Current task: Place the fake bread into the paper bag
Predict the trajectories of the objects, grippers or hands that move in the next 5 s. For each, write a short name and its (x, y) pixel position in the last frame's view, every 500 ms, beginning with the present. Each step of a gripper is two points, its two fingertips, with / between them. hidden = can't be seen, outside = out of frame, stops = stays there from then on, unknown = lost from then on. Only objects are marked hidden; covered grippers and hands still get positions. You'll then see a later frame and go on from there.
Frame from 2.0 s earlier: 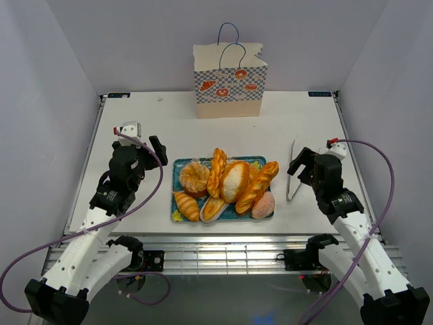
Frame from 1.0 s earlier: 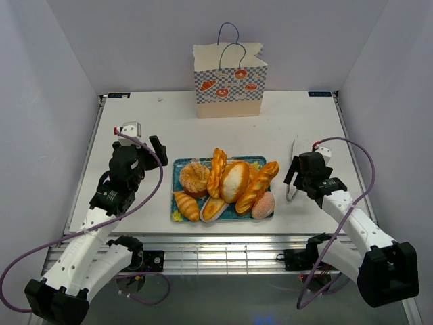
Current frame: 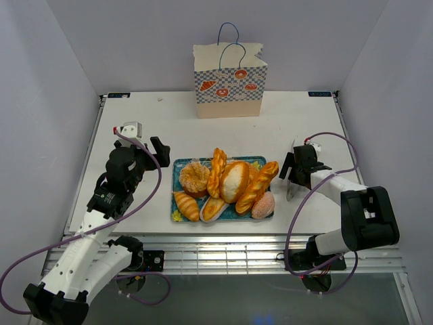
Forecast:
metal tongs: (298, 169) (299, 169) (302, 163) (301, 162) (294, 168) (284, 172) (272, 179) (267, 181) (263, 184) (260, 184) (260, 182)
robot's right gripper: (286, 175)/(305, 182) (290, 175)/(304, 180) (294, 168)/(307, 173) (295, 164)/(309, 166) (291, 165)/(305, 165) (281, 178)/(294, 177) (270, 185)/(281, 184) (265, 187)/(275, 186) (262, 191)/(271, 190) (259, 193)/(266, 192) (260, 192)/(266, 191)

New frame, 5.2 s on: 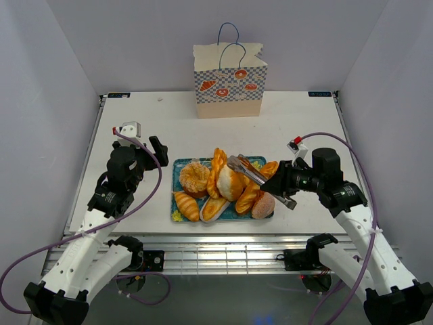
metal tongs: (260, 181) (261, 179) (262, 178) (260, 161) (257, 116) (271, 56) (284, 35) (281, 40) (262, 53) (256, 61) (257, 57)
oval bread loaf with white top: (231, 181) (230, 179) (230, 176) (226, 155) (222, 107) (235, 43) (249, 20) (249, 26) (231, 42) (225, 54) (223, 59)
robot's right gripper: (260, 187)/(266, 186) (261, 187)/(265, 186) (262, 185)/(265, 184) (262, 169)/(265, 167) (256, 123)/(259, 122) (268, 63)/(270, 64) (297, 30)/(298, 32) (282, 47)/(283, 48) (262, 60)/(263, 61) (258, 68)/(259, 69) (259, 61)/(261, 63)

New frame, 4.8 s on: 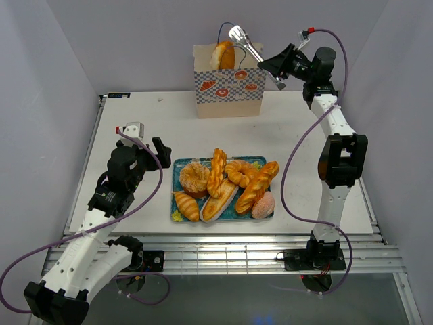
metal tongs: (256, 57) (260, 57) (284, 72) (284, 141) (288, 171) (291, 188) (288, 191) (285, 189) (286, 191) (287, 189) (288, 182)
golden baguette: (257, 188) (257, 188) (257, 188) (257, 188) (257, 188) (257, 188) (257, 188) (257, 188) (256, 187) (254, 186) (252, 180)
checkered paper bag: (229, 81) (208, 82) (204, 83) stops
robot's right gripper: (258, 64)/(260, 66) (259, 62)/(261, 65) (282, 72)/(286, 75) (281, 149)/(288, 151) (287, 176)/(298, 178) (287, 193)/(298, 196) (283, 194)/(293, 199) (281, 192)/(290, 197) (282, 195)/(288, 198) (284, 192)/(289, 195) (286, 188)/(291, 190)

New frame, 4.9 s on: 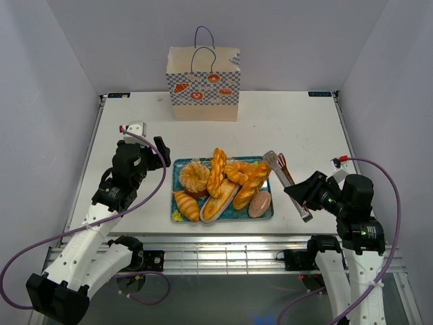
metal tongs: (288, 185) (289, 176) (290, 128) (296, 62) (262, 33) (241, 34) (237, 45) (233, 51) (243, 50) (265, 112) (269, 157)
golden baguette: (253, 183) (250, 173) (251, 124) (260, 58) (229, 29) (213, 32) (214, 41) hidden hidden hidden hidden
robot's right gripper: (285, 188)/(291, 191) (286, 180)/(291, 182) (287, 136)/(291, 139) (295, 65)/(299, 68) (258, 36)/(263, 36) (241, 43)/(246, 42) (237, 55)/(242, 54) (232, 61)/(240, 60) (239, 59)/(247, 58) (264, 117)/(273, 117) (269, 170)/(278, 169)

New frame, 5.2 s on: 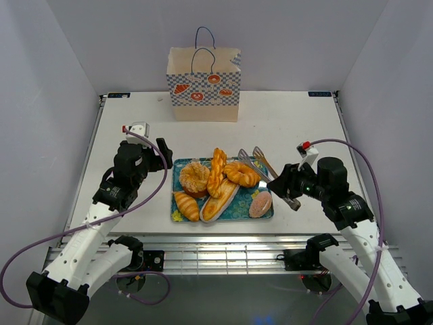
metal tongs: (269, 177) (264, 184) (258, 185) (257, 184) (259, 183) (260, 179) (258, 168) (254, 145) (255, 98) (252, 67) (233, 60)
twisted ring bread: (242, 173) (242, 173) (242, 173) (243, 172) (242, 171) (237, 165) (232, 152) (227, 126) (232, 76) (234, 49) (211, 45)
robot's right gripper: (267, 184)/(276, 182) (261, 194)/(271, 188) (255, 197)/(266, 189) (257, 195)/(263, 190) (261, 187)/(267, 184) (260, 188)/(265, 185) (261, 177)/(265, 175) (253, 159)/(257, 157) (258, 105)/(263, 104) (252, 72)/(256, 72) (233, 67)/(236, 66)

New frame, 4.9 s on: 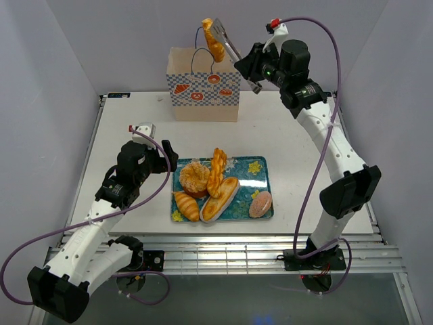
metal tongs: (235, 56) (230, 67) (237, 70) (254, 97) (265, 165) (267, 182) (262, 185) (246, 196) (235, 204) (229, 208) (227, 209)
twisted ring bread: (213, 40) (210, 59) (220, 75) hidden hidden hidden hidden hidden hidden hidden hidden
robot's right gripper: (236, 64)/(239, 63) (231, 75)/(234, 75) (235, 73)/(241, 72) (254, 94)/(261, 93) (265, 181)/(271, 179) (267, 197)/(274, 194) (260, 195)/(268, 190) (245, 205)/(254, 198) (237, 223)/(247, 215) (235, 224)/(246, 218) (230, 227)/(241, 220)

